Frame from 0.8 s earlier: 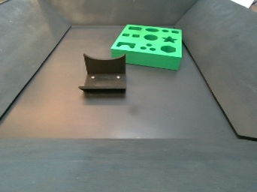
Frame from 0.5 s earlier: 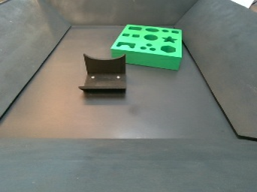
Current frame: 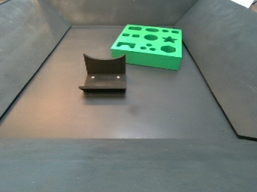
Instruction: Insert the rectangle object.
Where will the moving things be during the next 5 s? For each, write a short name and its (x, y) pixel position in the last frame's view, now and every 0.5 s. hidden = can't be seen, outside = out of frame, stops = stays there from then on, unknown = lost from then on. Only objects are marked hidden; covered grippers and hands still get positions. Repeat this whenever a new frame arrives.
yellow rectangular peg: hidden (138, 2) (139, 5) (139, 9) (138, 10) (136, 12) (135, 13) (135, 14) (135, 14) stops

